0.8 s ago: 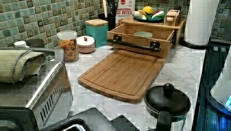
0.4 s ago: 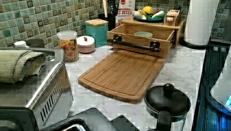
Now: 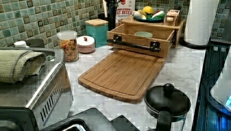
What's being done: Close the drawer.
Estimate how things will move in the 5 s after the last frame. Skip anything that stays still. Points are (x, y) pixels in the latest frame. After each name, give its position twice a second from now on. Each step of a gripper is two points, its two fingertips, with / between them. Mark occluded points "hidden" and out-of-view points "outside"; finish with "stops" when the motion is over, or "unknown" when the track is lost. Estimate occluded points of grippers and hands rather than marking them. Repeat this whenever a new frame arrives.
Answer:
wooden drawer with black handle: (141, 39) (141, 39) (141, 39) (141, 39) (141, 39) (143, 38) (145, 36) (149, 32) (151, 31) stops
black robot gripper: (112, 15)/(113, 14) (110, 25)/(112, 24) (108, 35)/(110, 34) (116, 53)/(118, 52) (122, 57)/(125, 56) (130, 53)/(133, 52) (136, 47)/(138, 47) (140, 43)/(142, 42) (141, 41)/(144, 40) stops

